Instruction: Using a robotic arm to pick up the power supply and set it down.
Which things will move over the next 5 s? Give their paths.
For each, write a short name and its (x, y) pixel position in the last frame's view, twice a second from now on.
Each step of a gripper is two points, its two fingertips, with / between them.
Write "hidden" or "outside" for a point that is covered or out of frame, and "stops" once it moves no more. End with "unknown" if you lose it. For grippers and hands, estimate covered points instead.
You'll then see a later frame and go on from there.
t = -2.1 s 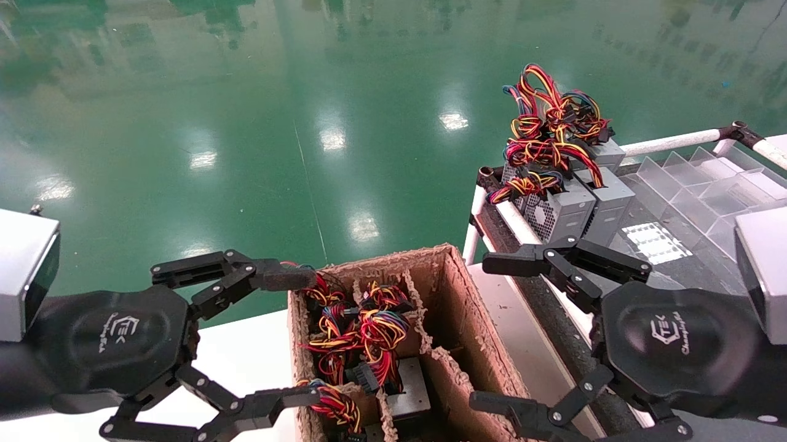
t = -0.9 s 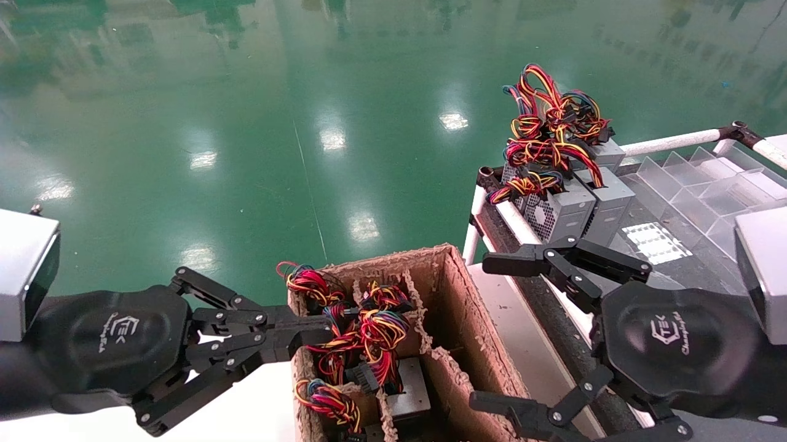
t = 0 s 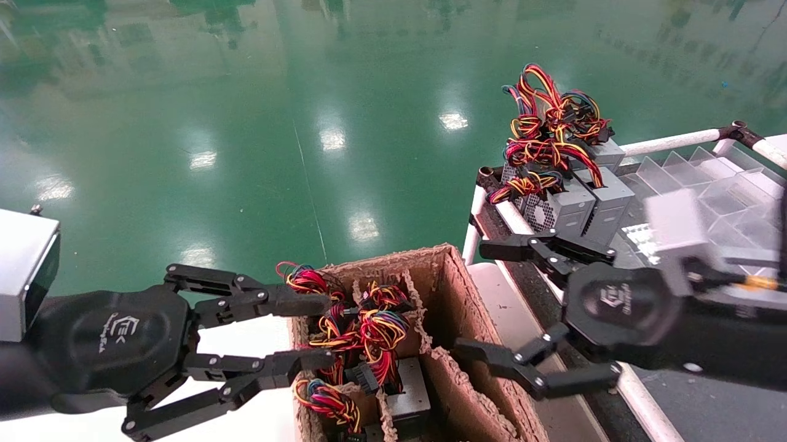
grey power supply with coloured cables: (396, 378) (396, 378) (396, 378) (395, 380) (393, 381) (391, 382) (391, 382) (392, 377) (397, 366) (412, 330) (433, 272)
robot's left gripper: (333, 348)/(333, 319) (323, 379)/(325, 295) (310, 404)/(314, 278) (305, 412)/(310, 274) stops
robot's right gripper: (458, 346)/(474, 267) (413, 348)/(434, 287) (390, 381)/(410, 321) (383, 392)/(401, 334) (373, 397)/(392, 337) (372, 390)/(389, 340) (375, 368)/(385, 342) (376, 354)/(380, 346) (384, 332)/(387, 326) (407, 269)/(410, 264) (439, 176)/(442, 171)

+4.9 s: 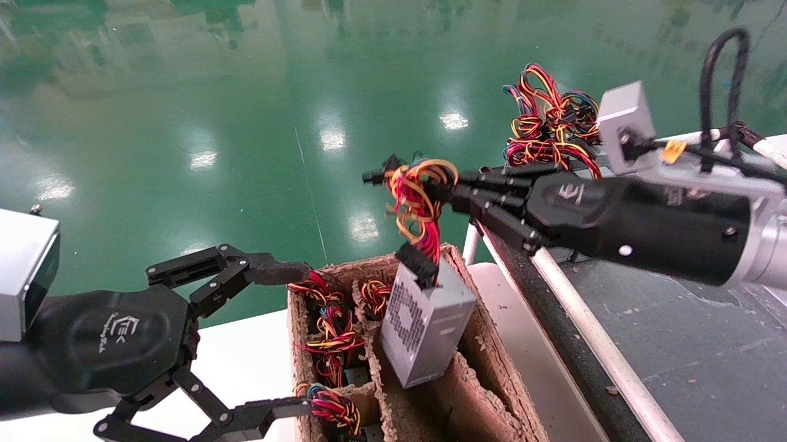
grey power supply with coloured cables: (425, 296) (464, 176) (499, 76) (646, 49) (733, 125) (679, 185) (645, 184) (628, 184) (625, 187) stops
robot's right gripper: (431, 197)/(434, 192) (478, 58)/(481, 54) outside outside outside (739, 76)/(744, 74) (669, 94)/(674, 92) (638, 104)/(642, 101) (636, 104)/(641, 102) (636, 104)/(650, 98) (656, 65)/(690, 50)

